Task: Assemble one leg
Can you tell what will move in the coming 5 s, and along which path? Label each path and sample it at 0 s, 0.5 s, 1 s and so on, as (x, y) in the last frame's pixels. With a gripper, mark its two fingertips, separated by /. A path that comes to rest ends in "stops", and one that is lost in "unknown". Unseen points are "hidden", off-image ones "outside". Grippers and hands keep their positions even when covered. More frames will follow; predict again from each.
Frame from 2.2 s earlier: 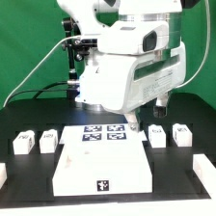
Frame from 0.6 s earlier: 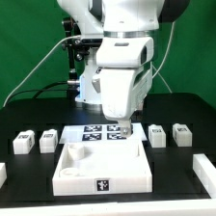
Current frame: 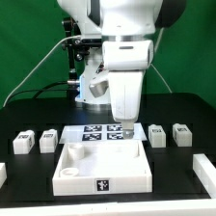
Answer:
white square tabletop: (103, 168) (103, 168) (103, 168) (102, 168) (101, 169) (117, 171) (156, 178) (162, 181) stops
gripper: (127, 137)/(127, 125) (114, 150)/(112, 138) (106, 155)/(106, 143) (106, 150)/(106, 148) (106, 150)/(106, 148) (115, 150)/(115, 149) (151, 162)/(150, 161) (153, 162)/(153, 161) (155, 168)/(151, 156) (155, 171)/(150, 154) (154, 169)/(151, 152)

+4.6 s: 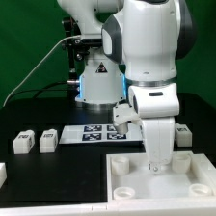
gripper: (155, 171)/(150, 154) (156, 163)/(154, 147) (173, 138)/(188, 127) (182, 127)/(211, 120) (173, 129)/(204, 124) (176, 125)/(206, 120) (177, 128)/(207, 125) (176, 134)/(204, 131) (174, 136)/(201, 132) (182, 135)/(194, 133) (182, 135)/(194, 133)

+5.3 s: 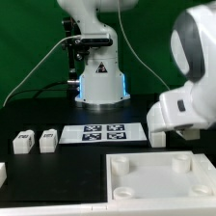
white table leg with tags: (187, 129) (187, 114) (191, 118) (203, 121) (211, 125) (200, 139) (201, 142) (202, 154) (202, 161) (201, 165) (200, 170)
gripper: (184, 128)/(197, 126) (180, 111)/(195, 107) (182, 111)/(198, 108) (186, 106)/(204, 102) (202, 111)/outside (188, 125)/(206, 123) (186, 129)/(205, 127) (187, 145)/(206, 142) (190, 148)/(208, 145) (188, 156)/(205, 153) (189, 158)/(207, 155)

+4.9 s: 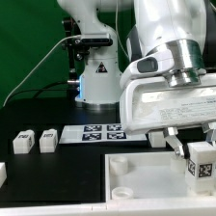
gripper: (188, 158)/(207, 155) (178, 160)/(214, 155) (177, 161)/outside (177, 141)/outside (185, 143)/outside (179, 153)/outside (183, 157)/outside (197, 157)/outside (197, 158)/outside (193, 155)/(214, 159) (193, 153)/(209, 161)

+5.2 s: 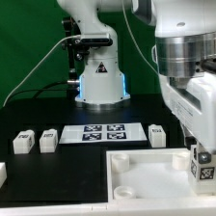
gripper: (194, 151)/(203, 160) (195, 148)/(203, 163) (190, 150)/outside (182, 157)/outside (182, 159)/outside (192, 156)/(213, 158) (195, 154)/(204, 162) (192, 151)/(210, 167) (185, 155)/outside (183, 159)/outside (196, 157)/outside

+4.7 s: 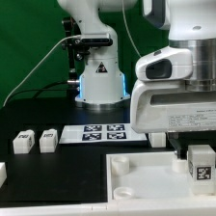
gripper: (186, 159)/outside (196, 157)/outside (196, 155)/(206, 164) (199, 154)/(201, 163) (196, 153)/outside (186, 160)/outside (192, 161)/outside (196, 160)/outside (201, 159)/(207, 167) (203, 158)/(203, 169) (201, 155)/(205, 173)

